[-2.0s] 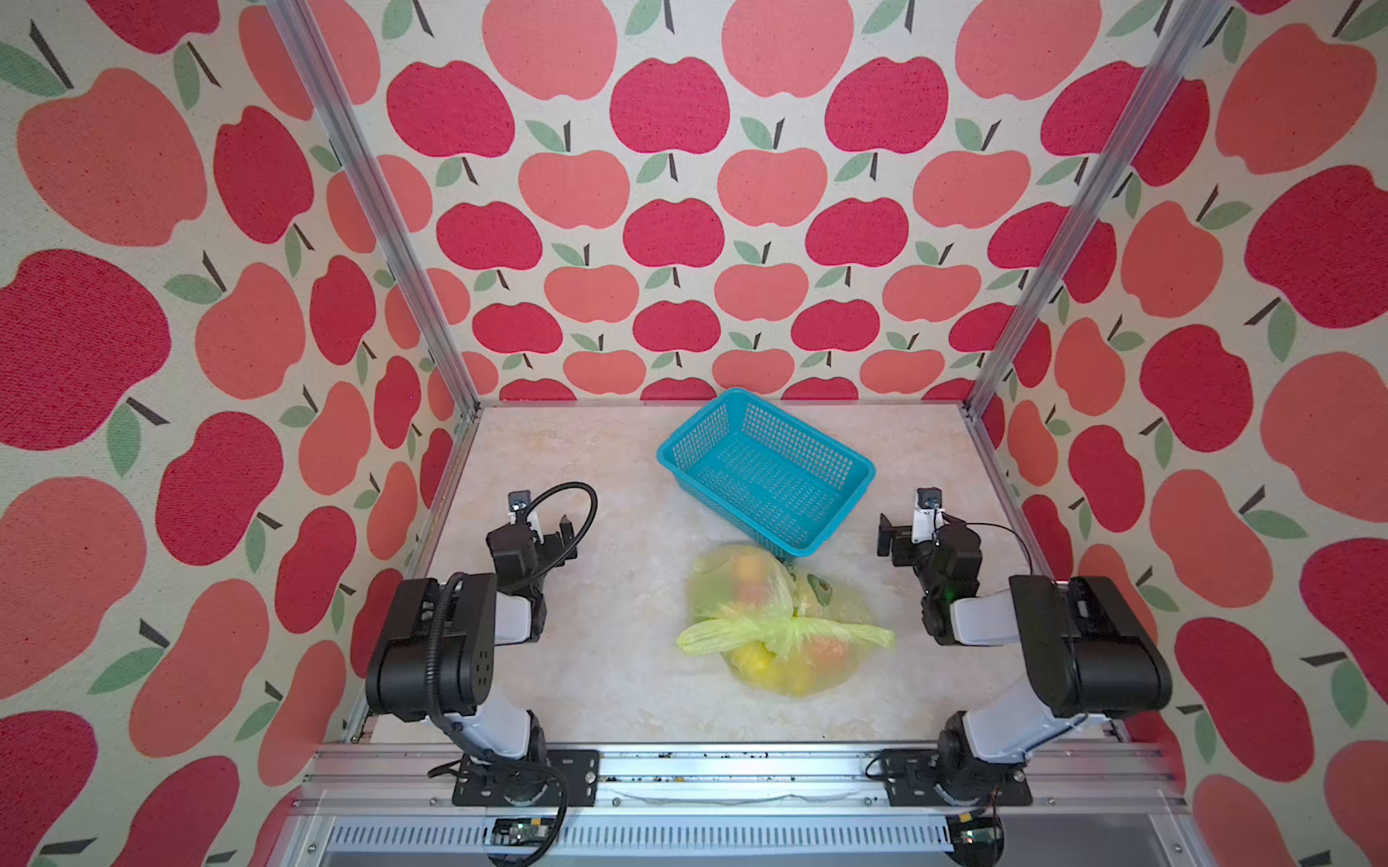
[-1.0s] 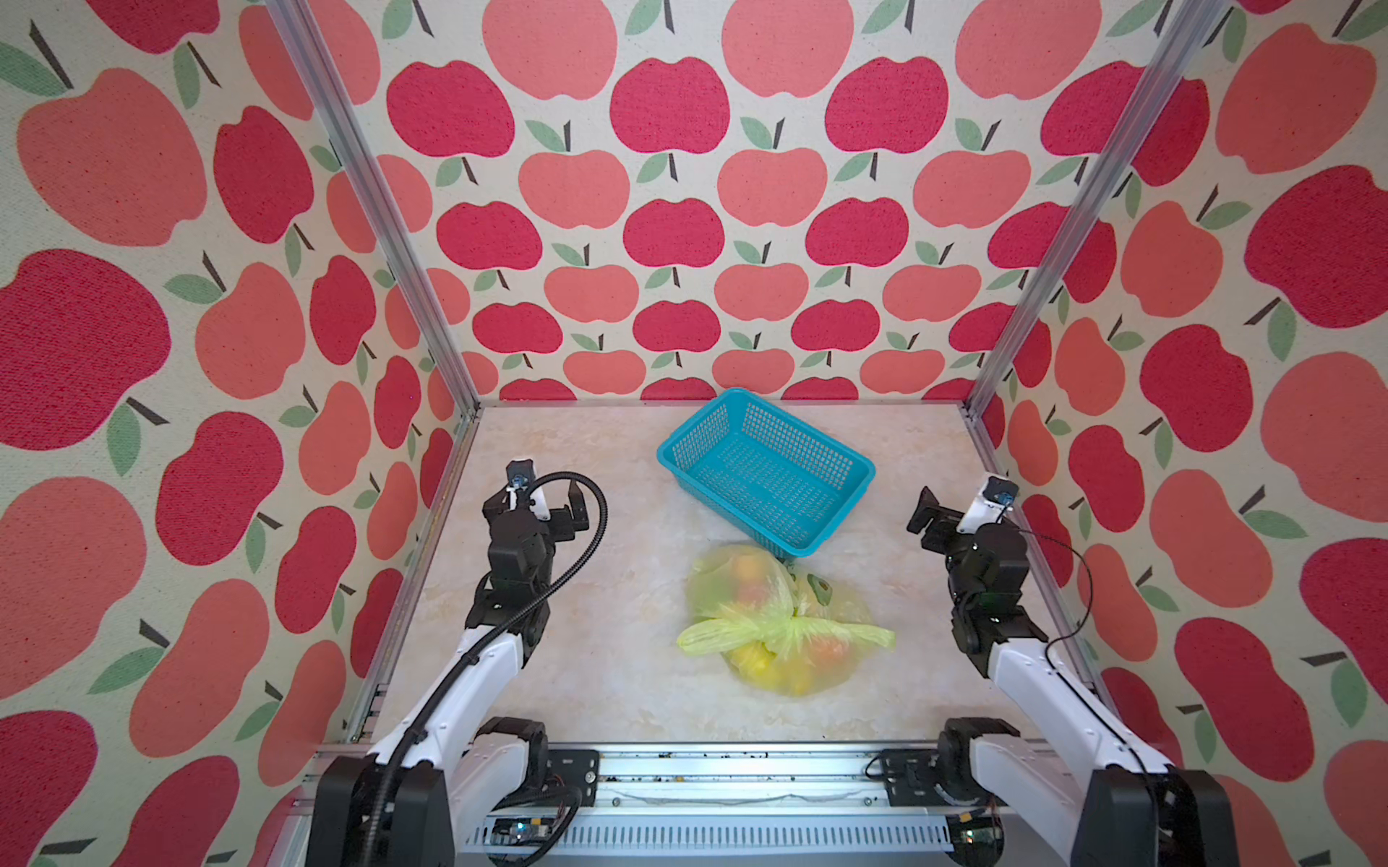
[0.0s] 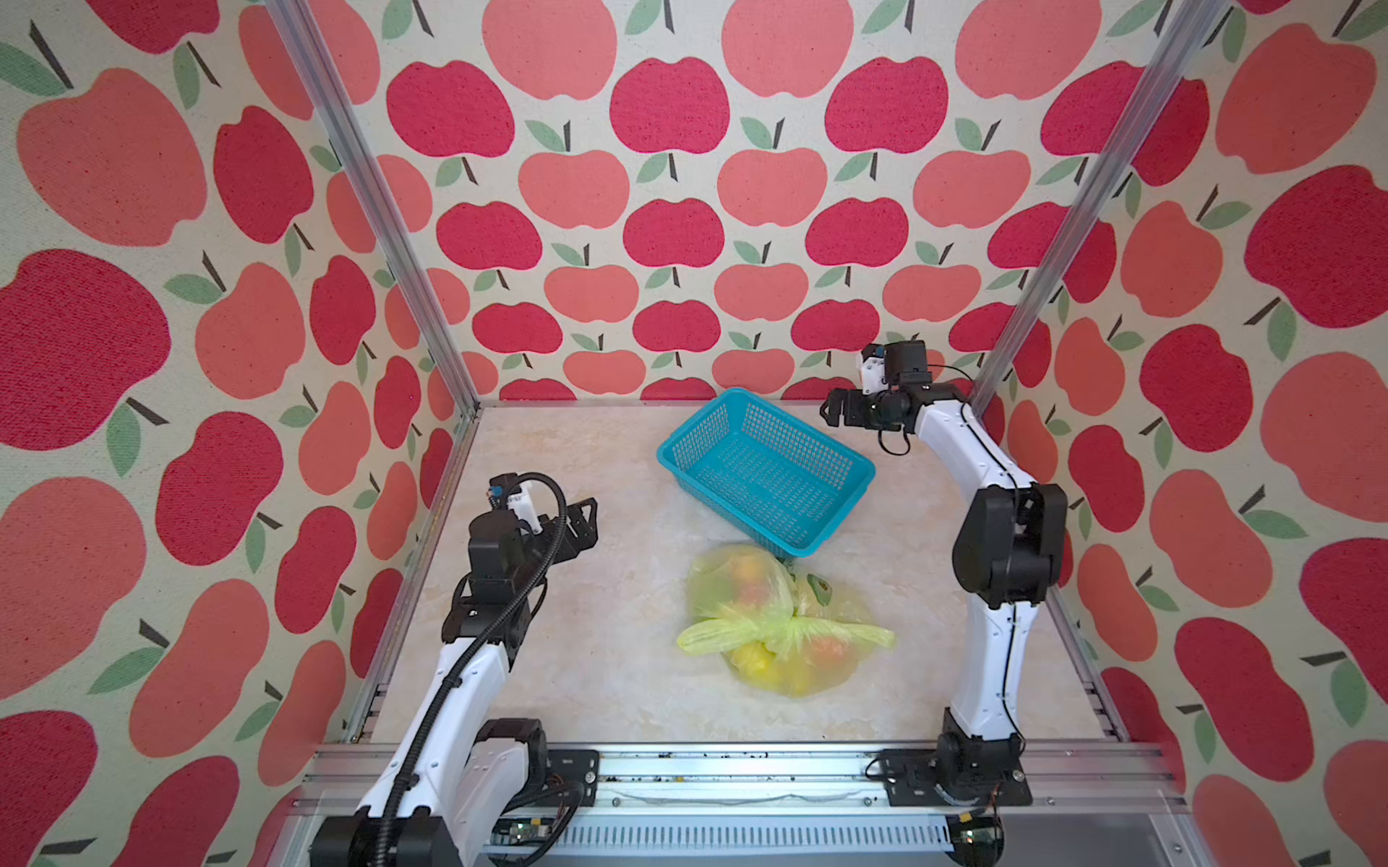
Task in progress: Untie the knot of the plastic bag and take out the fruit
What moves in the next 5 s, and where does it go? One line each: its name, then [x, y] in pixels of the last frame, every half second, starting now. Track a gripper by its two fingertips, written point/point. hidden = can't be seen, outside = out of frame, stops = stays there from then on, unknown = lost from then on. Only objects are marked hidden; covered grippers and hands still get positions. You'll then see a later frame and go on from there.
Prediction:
teal plastic basket: [766, 470] [766, 470] [792, 455] [824, 473] stops
yellow plastic bag of fruit: [779, 620] [779, 620] [779, 620] [779, 620] [779, 620] [779, 620] [781, 620] [695, 577] [670, 574] stops
robot's left gripper: [548, 518]/[592, 502] [593, 516]/[643, 516] [602, 515]/[650, 518] [620, 509]/[665, 509] [690, 540]/[737, 572] [724, 567]/[765, 610] [744, 578]/[745, 579] [649, 542]/[650, 542] [639, 544]/[640, 545] [632, 541]/[633, 542] [614, 544]/[614, 544]
robot's right gripper: [822, 411]/[864, 414] [818, 451]/[844, 453] [858, 500]/[871, 502] [894, 527]/[913, 531] [910, 521]/[953, 527] [895, 540]/[938, 543] [885, 540]/[921, 541] [757, 575]/[787, 548] [697, 567]/[724, 545] [708, 554]/[708, 554] [751, 549]/[751, 549]

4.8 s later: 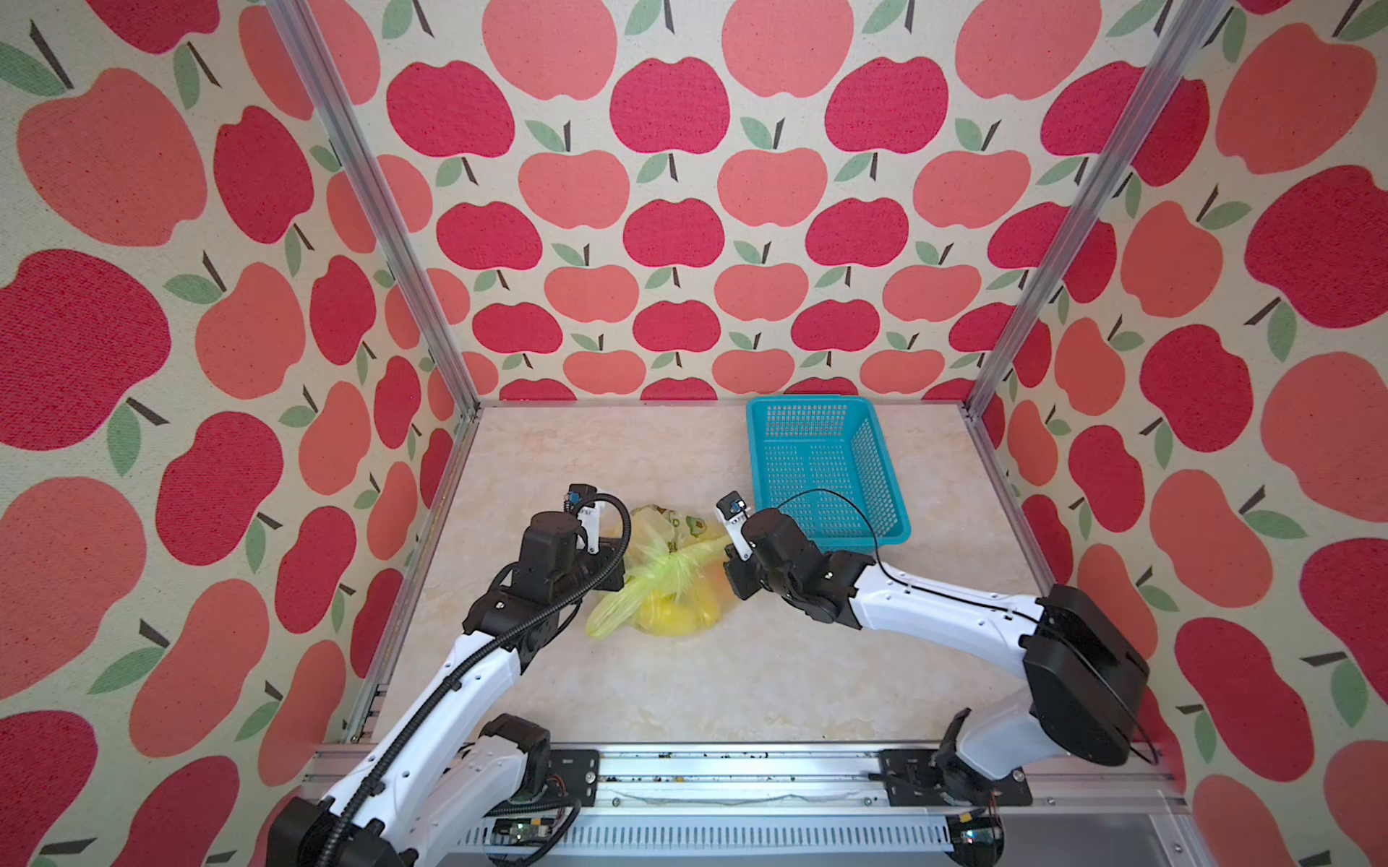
robot's left gripper: [624, 543]/[625, 543] [610, 542]/[611, 542] [616, 541]/[617, 541] [616, 542]/[617, 542] [593, 544]/[593, 544] [557, 553]/[558, 553] [548, 557]/[559, 551] [517, 539]/[555, 527] [596, 514]/[644, 520] [613, 504]/[668, 516] [625, 507]/[677, 523]
robot's right gripper: [727, 551]/[727, 551] [746, 559]/[766, 547] [675, 562]/[704, 537] [690, 551]/[690, 551] [742, 546]/[742, 546] [773, 553]/[773, 553] [772, 556]/[804, 545] [746, 521]/[793, 500] [733, 526]/[777, 506] [718, 513]/[758, 496] [717, 513]/[734, 505]

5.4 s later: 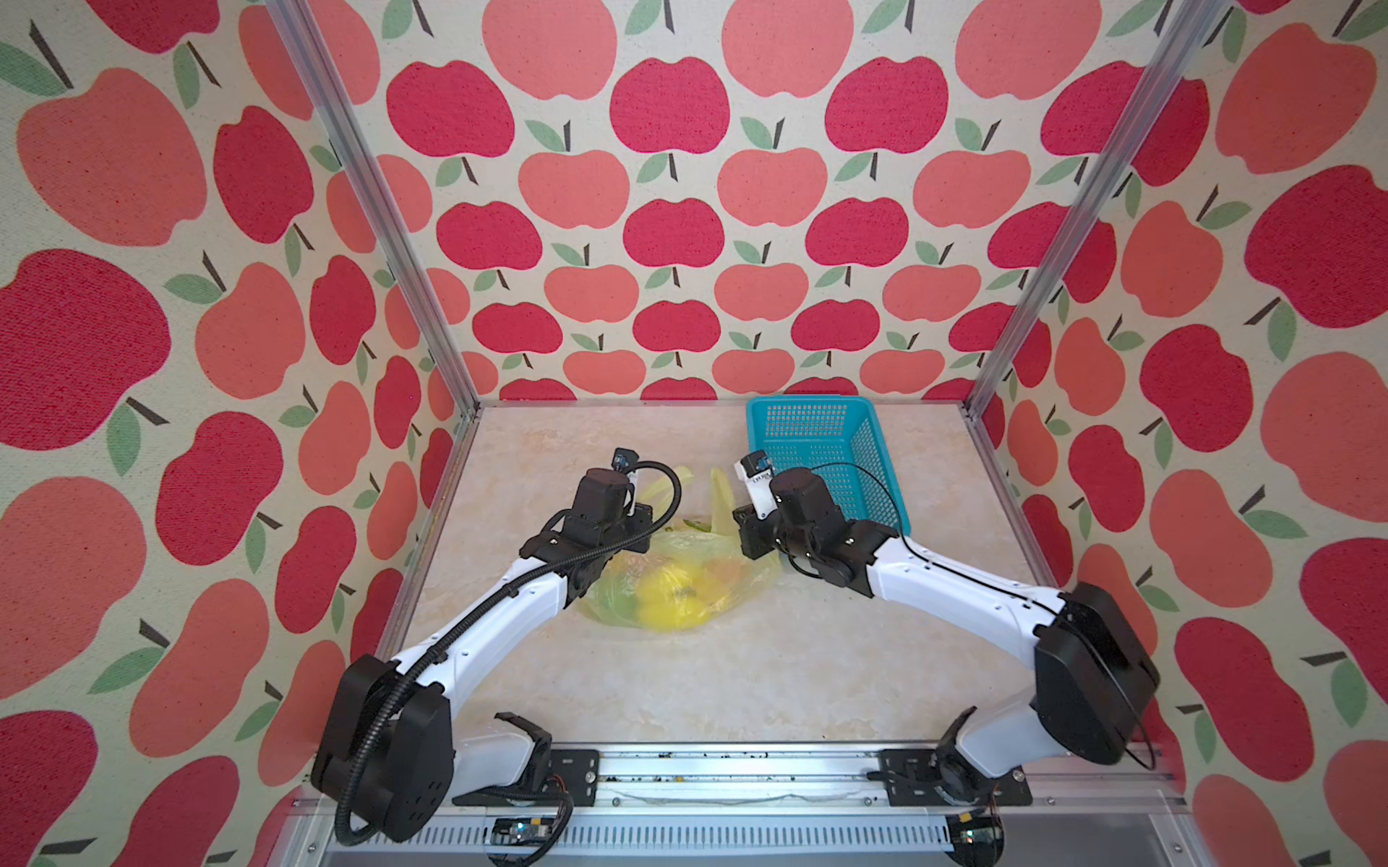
yellow plastic bag of fruit: [672, 564] [673, 559] [674, 555] [674, 555] [674, 554] [672, 553] [667, 506] [662, 459] [667, 454] [687, 509] [669, 521]
robot's left gripper: [638, 509]/[642, 510] [625, 498]/[626, 498] [628, 500]/[629, 500] [619, 498]/[634, 500] [618, 463]/[668, 471] [631, 469]/[681, 479] [645, 472]/[646, 472] [582, 351]/[583, 351] [596, 407]/[596, 407] [619, 505]/[620, 505] [609, 534]/[609, 534]
robot's right gripper: [734, 515]/[734, 515] [724, 536]/[747, 519] [717, 492]/[759, 476] [724, 479]/[724, 479] [716, 476]/[716, 476] [727, 480]/[727, 480] [731, 480]/[731, 480] [748, 391]/[748, 391] [748, 406]/[748, 406] [728, 440]/[771, 426] [711, 473]/[756, 452]

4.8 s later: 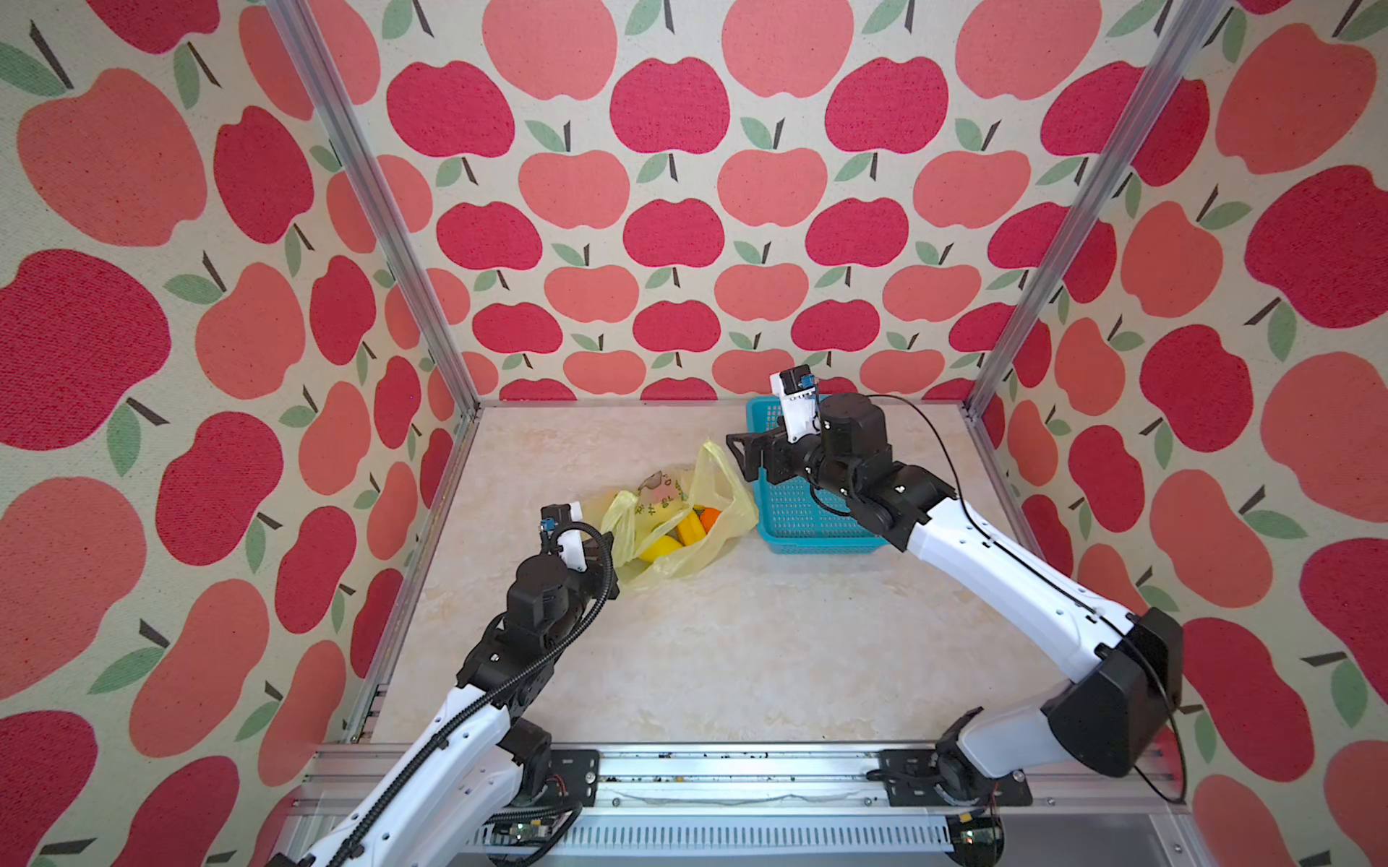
yellow plastic bag of fruit: [670, 518] [668, 525] [668, 525] [664, 527] [662, 522] [671, 533] [677, 538] [682, 539] [687, 540] [686, 535] [674, 520]
robot's left gripper: [609, 535]/[610, 535] [607, 534]/[608, 534] [592, 531]/[593, 531] [594, 533]/[595, 533] [551, 518]/[579, 517] [550, 413]/[592, 423] [659, 476]/[690, 504] [676, 511]/[702, 560] [672, 522]/[694, 562] [677, 518]/[678, 519] [665, 440]/[666, 441]
robot's right gripper: [728, 439]/[776, 423] [714, 471]/[727, 465] [728, 479]/[766, 454] [685, 487]/[724, 457] [724, 475]/[724, 475] [742, 499]/[742, 499] [753, 500]/[753, 500] [759, 495]/[759, 495] [768, 496]/[768, 496] [767, 500]/[771, 498] [760, 499]/[811, 479]

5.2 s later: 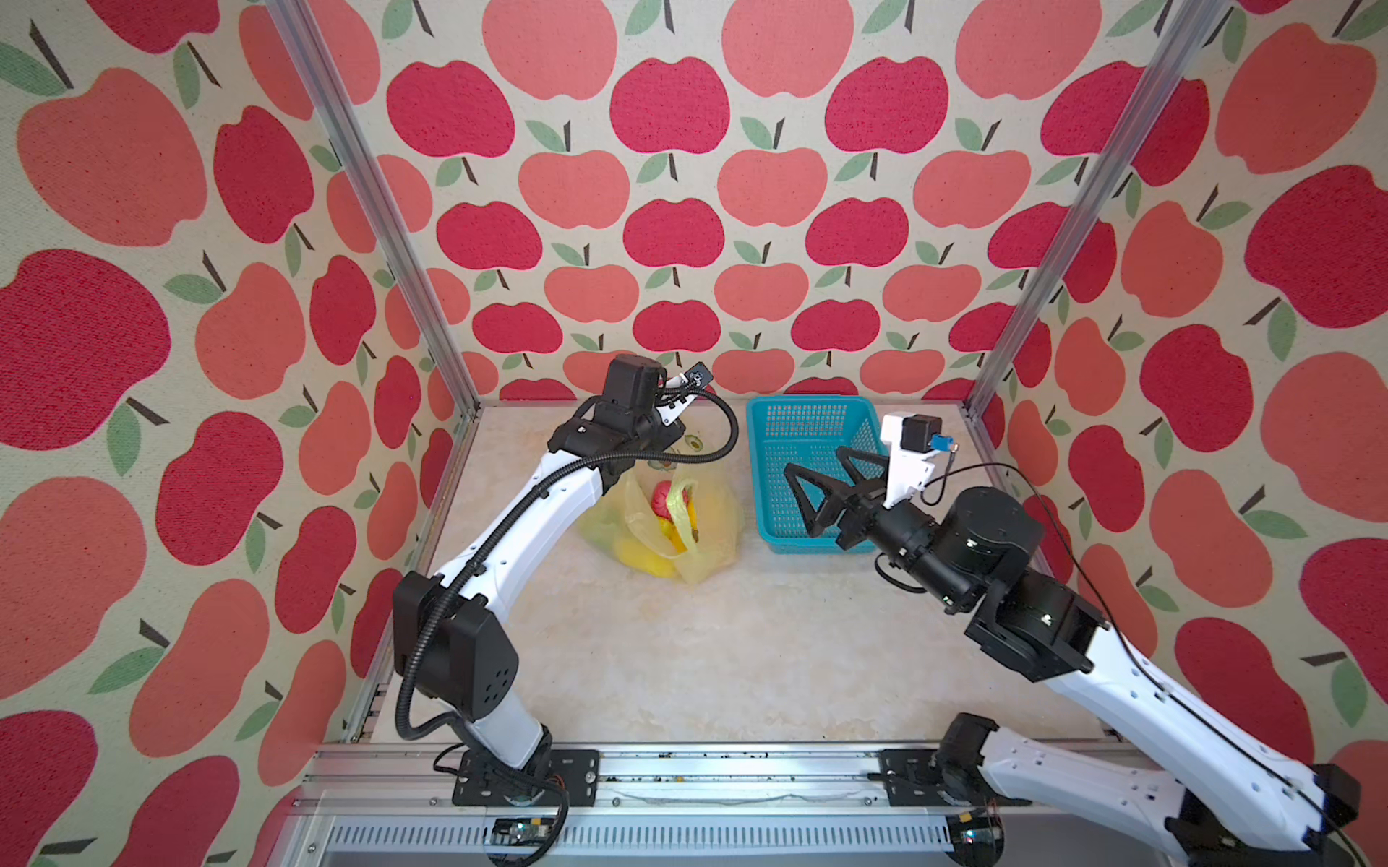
yellow plastic bag of fruit: [666, 512] [665, 523] [664, 535] [662, 533] [671, 534] [681, 537] [681, 542] stops
robot's left gripper: [664, 406]/[665, 407] [669, 404]/[669, 405] [688, 513]/[688, 514] [683, 515]/[683, 515] [676, 506]/[685, 516] [605, 472]/[652, 503] [577, 448]/[639, 484] [643, 443]/[678, 494] [669, 504]/[692, 559] [692, 511]/[711, 573] [657, 503]/[669, 524]
robot's right gripper: [787, 468]/[835, 453] [815, 455]/[861, 441] [774, 514]/[819, 495] [747, 526]/[793, 501] [756, 549]/[775, 536] [780, 545]/[780, 545] stops

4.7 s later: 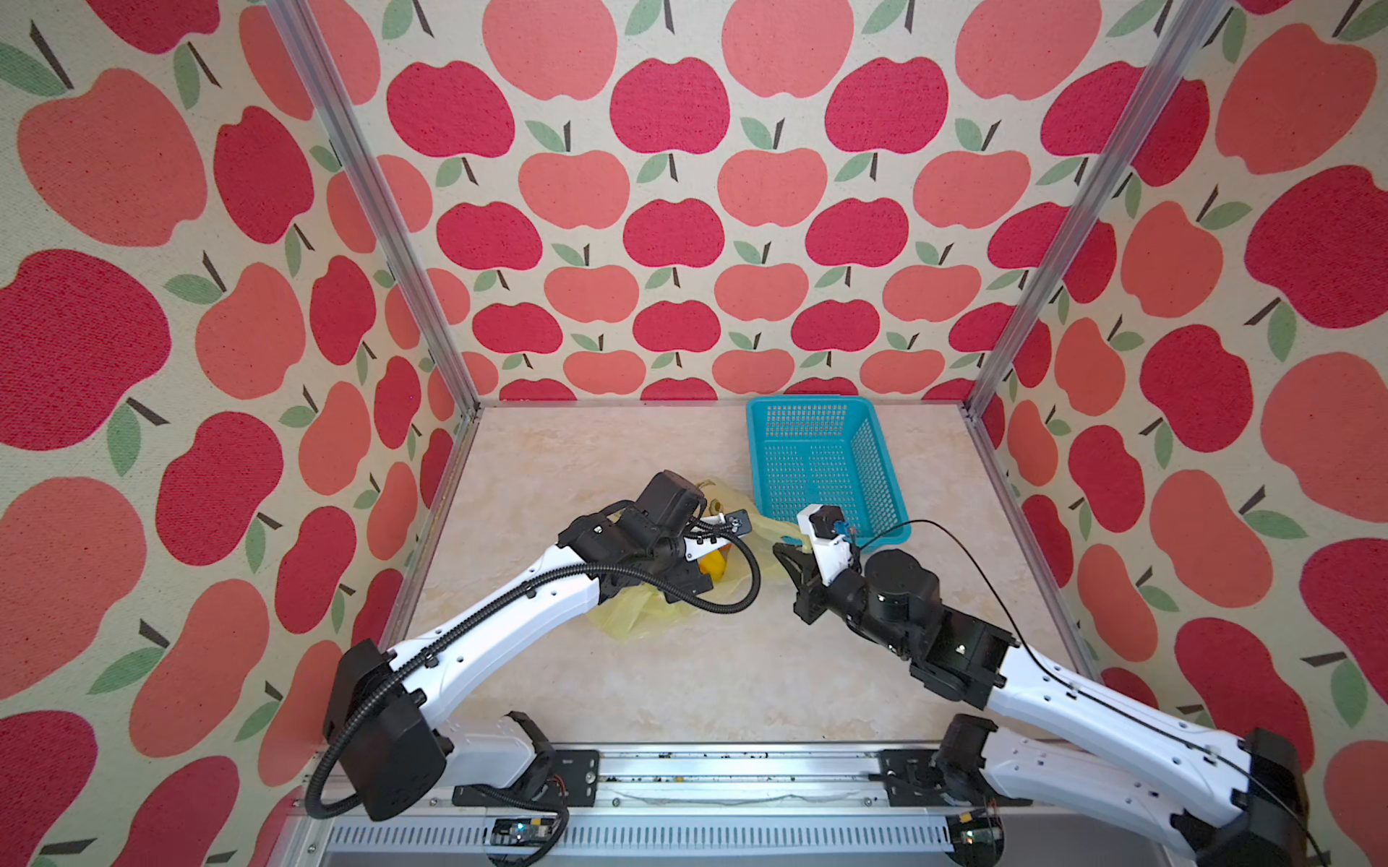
yellow plastic bag of fruit: [681, 557] [679, 543] [674, 518] [682, 523] [662, 553] stops
robot's left gripper: [685, 515]/[704, 573] [663, 487]/[664, 488] [669, 396]/[670, 397] [701, 436]/[701, 437] [658, 519]/[659, 520] [643, 517]/[644, 517] [648, 521]/[649, 522] [652, 523]/[652, 523] [654, 517]/[655, 517] [650, 508]/[651, 509] [652, 505]/[654, 506]
robot's right gripper: [775, 549]/[775, 549] [774, 549]/[776, 548] [756, 563]/[795, 534] [748, 567]/[792, 533] [730, 560]/[774, 528] [742, 554]/[767, 527] [658, 673]/[661, 661] [679, 603]/[683, 598] [665, 600]/[676, 588] [654, 620]/[676, 597] [646, 616]/[662, 600]

